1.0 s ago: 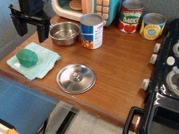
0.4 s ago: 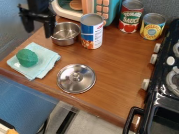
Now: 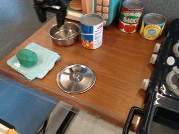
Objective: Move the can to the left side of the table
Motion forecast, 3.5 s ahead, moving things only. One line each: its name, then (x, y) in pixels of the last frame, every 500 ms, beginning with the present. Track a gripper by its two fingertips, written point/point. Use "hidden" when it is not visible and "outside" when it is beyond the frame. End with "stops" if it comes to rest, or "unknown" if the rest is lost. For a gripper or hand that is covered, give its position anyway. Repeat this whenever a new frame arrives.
blue and white can: (92, 31) (93, 32) (94, 32) (103, 37) (117, 43) (128, 49) (133, 53) (136, 56)
black robot gripper: (43, 22)/(60, 27) (53, 22)/(69, 26) (63, 21)/(79, 26) (70, 27)/(87, 31) (83, 32)/(101, 37) (93, 37)/(111, 42) (95, 37)/(114, 43) (97, 36)/(115, 43)

